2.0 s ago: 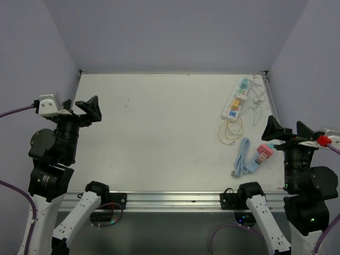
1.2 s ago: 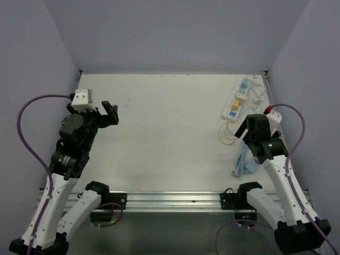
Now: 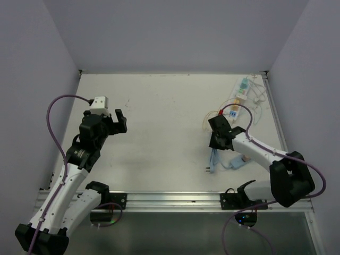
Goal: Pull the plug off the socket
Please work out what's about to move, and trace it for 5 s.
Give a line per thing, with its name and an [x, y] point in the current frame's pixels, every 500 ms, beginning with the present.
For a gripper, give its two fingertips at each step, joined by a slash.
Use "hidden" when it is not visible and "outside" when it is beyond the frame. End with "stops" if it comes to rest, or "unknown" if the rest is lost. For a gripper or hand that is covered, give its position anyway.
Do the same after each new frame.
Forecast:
blue power strip: [246, 158] [204, 155] [187, 154] [186, 154] [186, 154] [186, 151] [184, 144] [180, 137] [178, 137] [177, 136] [180, 135]
bundled blue cord: [214, 154] [162, 148] [147, 146] [147, 146] [147, 146] [147, 146] [147, 146] [147, 146] [147, 146] [148, 146] [152, 148]
brown plug: [246, 157] [203, 153] [185, 152] [185, 152] [185, 152] [184, 149] [181, 142] [177, 137] hidden hidden hidden
pink plug: hidden [211, 151] [193, 149] [192, 149] [192, 149] [191, 145] [185, 136] [179, 129] stops
teal plug: hidden [218, 152] [201, 150] [200, 150] [200, 150] [199, 146] [192, 134] [184, 125] stops
robot's left gripper: [105, 119]/[125, 118] [101, 118]/[122, 117] [100, 118]/[121, 117] [126, 122]/[142, 125] [161, 151]/[174, 161] [165, 147]/[178, 157] [163, 146]/[177, 155] [163, 133]/[179, 140] [150, 128]/[166, 129] [137, 125]/[153, 124] [140, 127]/[155, 126]
robot's right gripper: [212, 145]/[215, 146] [154, 141]/[157, 141] [135, 132]/[147, 129] [185, 124]/[197, 123] [204, 145]/[214, 145] [202, 156]/[211, 157] [194, 136]/[201, 137] [199, 136]/[207, 137] [178, 142]/[192, 145] [165, 143]/[177, 147] [173, 148]/[177, 149]

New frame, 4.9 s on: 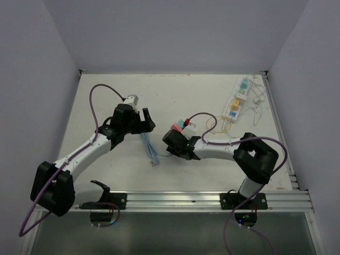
blue power strip: [177, 135] [193, 135] [184, 134] [182, 134] [177, 130] [189, 130] [191, 129] [186, 131] [182, 132] [180, 132] [179, 131]
bundled blue cord: [150, 147] [168, 156] [169, 158] [167, 158] [165, 157] [170, 155] [174, 155] [173, 155] [173, 156] stops
brown plug: hidden [184, 138] [178, 138] [175, 138] [171, 134] [157, 130] [144, 128] [144, 132] stops
pink plug: [177, 128] [184, 131] [177, 131] [174, 131] [169, 127] [180, 124] [181, 124] [176, 127] [172, 128] stops
teal plug: [181, 124] [186, 125] [177, 124] [174, 124] [168, 119] [181, 117] [183, 116] [176, 119] [171, 121] stops
robot's left gripper: [139, 127]/[154, 125] [150, 134]/[163, 131] [167, 140]/[178, 137] [175, 138]/[177, 136] [169, 134]/[172, 132] [157, 131]/[160, 130] [142, 128]/[145, 126] [138, 131]/[148, 125] [153, 129]/[165, 128] [158, 127]/[171, 129] [161, 131]/[173, 126]
robot's right gripper: [171, 147]/[176, 149] [187, 150]/[192, 150] [182, 149]/[186, 149] [179, 149]/[183, 149] [176, 145]/[180, 145] [191, 144]/[195, 144] [188, 143]/[192, 142] [185, 147]/[189, 146] [182, 146]/[186, 145] stops

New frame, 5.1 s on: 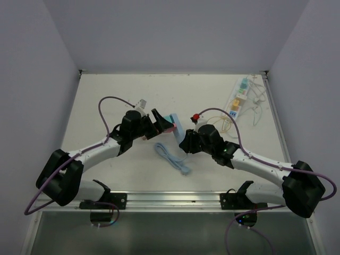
blue power strip: [178, 130] [178, 130] [178, 132] [183, 132] [194, 131] [191, 130] [186, 132] [179, 133] [178, 132] [173, 132] [170, 132]
brown plug: [144, 134] [144, 134] [144, 134] [144, 134] hidden hidden hidden hidden hidden hidden [140, 121]
pink plug: [169, 128] [168, 129] [168, 131] [162, 132] [154, 132] [152, 134] [155, 137] stops
teal plug: [168, 120] [167, 120] [167, 122] [173, 121] [185, 119] [181, 120] [175, 122] [168, 124] [168, 122] [161, 125] [156, 127]
robot's left gripper: [162, 131]/[173, 125] [164, 128]/[172, 123] [164, 131]/[171, 126] [160, 132]/[167, 127] [148, 133]/[156, 128] [146, 129]/[157, 125] [152, 123]/[163, 119] [163, 126]/[171, 122] [167, 122]/[169, 121] [159, 125]/[161, 123] [151, 128]/[154, 126]
robot's right gripper: [180, 145]/[184, 144] [179, 145]/[183, 144] [180, 146]/[184, 145] [188, 143]/[192, 143] [194, 142]/[198, 142] [191, 145]/[195, 144] [186, 146]/[190, 145] [180, 148]/[184, 146] [181, 146]/[185, 145] [180, 145]/[185, 144] [177, 142]/[183, 141]

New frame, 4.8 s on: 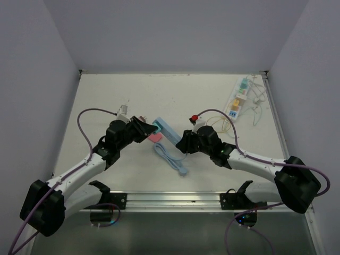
blue power strip: [170, 133] [171, 131] [174, 130] [176, 130] [176, 134] [193, 132] [192, 136] [185, 142] [184, 142] [184, 142] [195, 138]
bundled blue cord: [171, 159] [173, 158] [170, 157] [169, 157] [164, 157] [173, 156] [177, 155] [174, 158] [174, 158] [174, 158] [180, 150]
teal plug: [156, 127] [156, 125] [161, 123] [165, 122] [166, 124] [157, 121] [149, 128] stops
robot's left gripper: [153, 129]/[156, 127] [152, 127]/[154, 125] [159, 123]/[162, 122] [164, 123]/[166, 122] [163, 124]/[166, 123] [152, 119]/[154, 118] [147, 129]/[149, 128] [141, 127]/[151, 121] [123, 107]/[138, 102] [106, 112]/[125, 108] [104, 122]/[123, 118]
robot's right gripper: [178, 144]/[183, 143] [178, 142]/[183, 140] [175, 142]/[186, 139] [168, 131]/[179, 127] [171, 131]/[175, 129] [195, 128]/[199, 128] [189, 133]/[193, 132] [180, 139]/[184, 138] [173, 144]/[185, 140] [170, 160]/[182, 153] [183, 153]/[184, 153]

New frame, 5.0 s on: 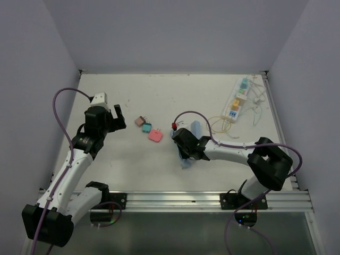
blue power strip: [196, 138] [200, 110] [187, 97] [187, 97] [187, 97] [187, 97] [187, 97] [187, 97] [176, 93] stops
bundled blue cord: [181, 149] [172, 110] [165, 101] stops
white power strip: [236, 100] [236, 100] [236, 100] [236, 100] [236, 100] [235, 101] [229, 103] [206, 114] [186, 139] stops
yellow plug with cable: [236, 104] [236, 104] [236, 104] hidden [235, 104] [234, 104] hidden hidden [189, 149] stops
teal charger with white cable: [244, 83] [244, 83] [244, 83] hidden [244, 83] [244, 83] hidden [208, 93] [183, 119] [182, 120] hidden
green and white plugs: [242, 95] [242, 95] [242, 95] hidden [242, 95] hidden hidden hidden [188, 137] [188, 137] hidden
robot's left gripper: [104, 121]/[123, 118] [103, 121]/[122, 117] [102, 122]/[121, 118] [102, 122]/[121, 118] [103, 121]/[122, 118] [103, 121]/[122, 117] [104, 121]/[122, 117] [105, 121]/[124, 118] [118, 123]/[135, 121] [150, 131]/[167, 131] [177, 141]/[194, 144]
robot's right gripper: [184, 152]/[185, 151] [175, 112]/[176, 112] [163, 104]/[176, 101] [221, 95]/[236, 99] [236, 105]/[247, 112] [227, 107]/[239, 115] [222, 105]/[234, 111] [200, 121]/[213, 124] [185, 153]/[198, 152] [196, 149]/[209, 149] [212, 149]/[224, 153]

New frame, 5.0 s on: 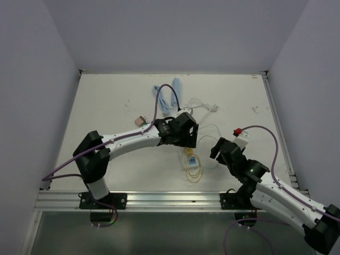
white power strip: [185, 140] [185, 140] [180, 142] [179, 141] [184, 139] [185, 137] [187, 137] [195, 134] [198, 133] [197, 134] [194, 134]
yellow plug with cable: [189, 149] [189, 149] [180, 153] [175, 153] [178, 150] [179, 147] [179, 148] [172, 148] [160, 146] [165, 145] [166, 145]
teal charger with white cable: hidden [182, 120] hidden [181, 120] [185, 118] [186, 116] [182, 116] [190, 113] [190, 114] [186, 116] [182, 118]
green and white plugs: hidden hidden [182, 141] [178, 137] [181, 135] [182, 132] [181, 133] [188, 130] [189, 131] [188, 134] [185, 135]
robot's left gripper: [178, 142]/[194, 144] [183, 147]/[192, 148] [175, 151]/[180, 151] [171, 149]/[175, 148] [177, 146]/[180, 145] [177, 143]/[180, 142] [177, 145]/[181, 144] [170, 146]/[174, 144] [157, 143]/[161, 142] [152, 140]/[163, 140] [174, 123]/[186, 130]
robot's right gripper: [212, 149]/[224, 153] [206, 152]/[217, 155] [191, 153]/[201, 154] [184, 152]/[193, 154] [185, 150]/[194, 152] [185, 150]/[188, 150] [188, 148]/[193, 148] [195, 143]/[200, 144] [198, 144]/[203, 143] [197, 145]/[202, 144] [196, 146]/[201, 145]

